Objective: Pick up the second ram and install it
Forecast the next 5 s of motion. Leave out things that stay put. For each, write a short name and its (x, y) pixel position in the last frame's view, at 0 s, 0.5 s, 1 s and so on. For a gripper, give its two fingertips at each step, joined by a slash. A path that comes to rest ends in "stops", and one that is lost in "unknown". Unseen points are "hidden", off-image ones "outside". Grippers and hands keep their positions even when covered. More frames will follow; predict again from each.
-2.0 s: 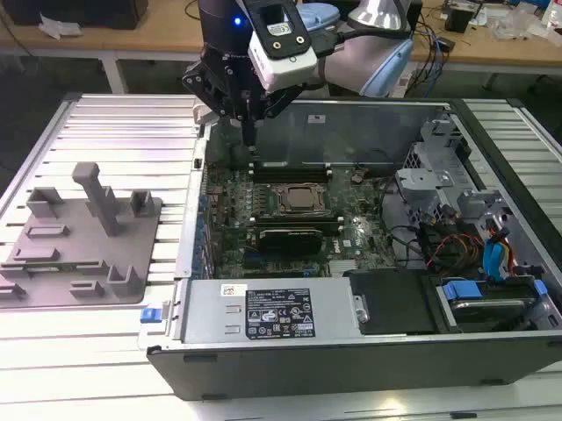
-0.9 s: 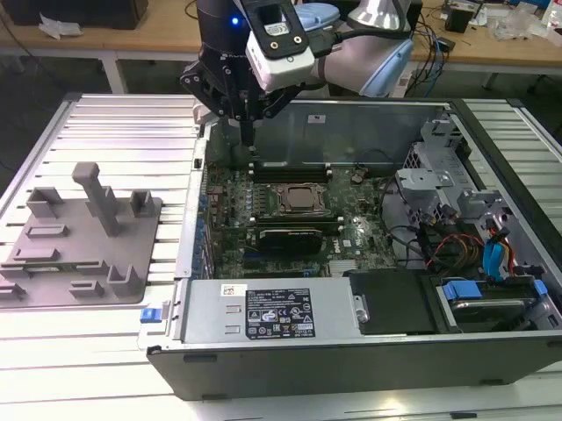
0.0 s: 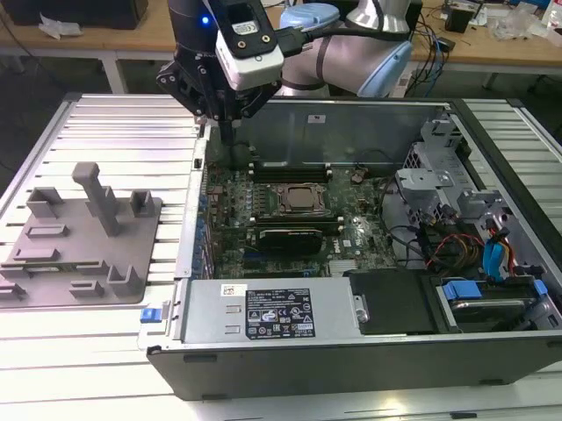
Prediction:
gripper: (228, 155)/(228, 155) (217, 155)/(217, 155) (203, 155)/(203, 155) (189, 155)/(189, 155) (177, 155)/(177, 155) (158, 155)/(158, 155) (142, 156)/(142, 156) (130, 156)/(130, 156) (114, 156)/(114, 156) (99, 156)/(99, 156) (84, 156)/(84, 156)

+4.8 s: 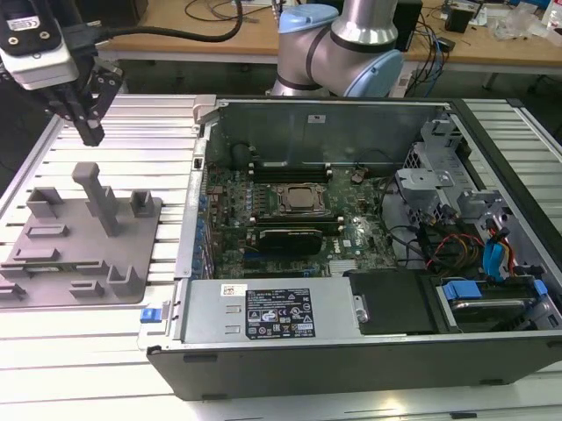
gripper: (93, 156)/(93, 156) (76, 157)/(76, 157) (58, 157)/(58, 157) (40, 157)/(40, 157) (29, 160)/(29, 160) (21, 167)/(21, 167) (14, 173)/(14, 173) (5, 179)/(5, 179) outside outside outside

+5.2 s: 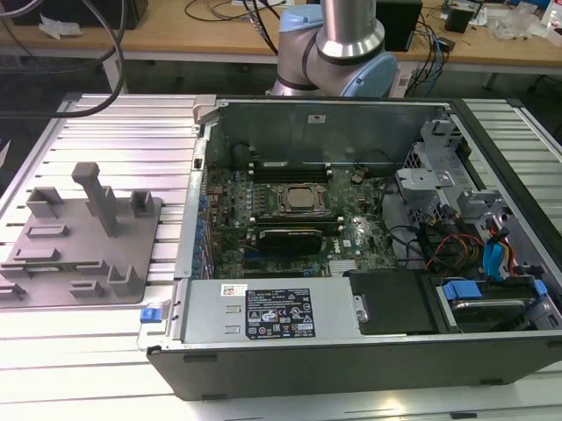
gripper: outside outside outside outside (1, 218)/(1, 218) (8, 227)/(8, 227) (10, 241)/(10, 241) (14, 251)/(14, 251) (16, 254)/(16, 254) stops

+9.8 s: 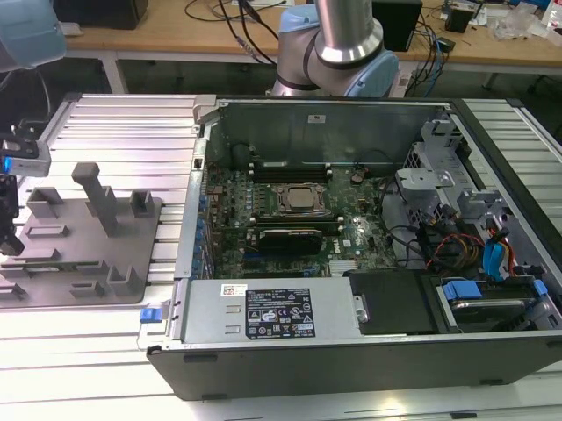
gripper: (14, 265)/(14, 265) (24, 267)/(24, 267) (29, 270)/(29, 270) (30, 270)/(29, 270) (33, 266)/(29, 277) (39, 268)/(34, 279) (41, 271)/(37, 282) stops

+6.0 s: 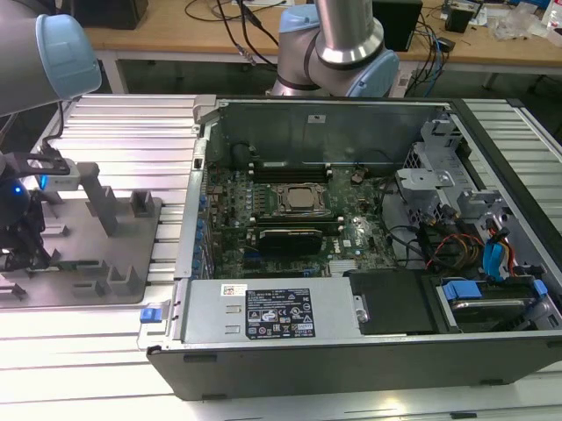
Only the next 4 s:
green RAM stick: (51, 267) (51, 265) (51, 265) (50, 265) (47, 263) (42, 255) (36, 246) (31, 237) (25, 228)
gripper: (41, 274)/(39, 280) (40, 277)/(40, 277) (41, 277)/(41, 277) (41, 277)/(41, 277) (38, 274)/(38, 274) (32, 266)/(32, 266) (24, 257)/(24, 257) (15, 246)/(15, 246) (5, 234)/(5, 234)

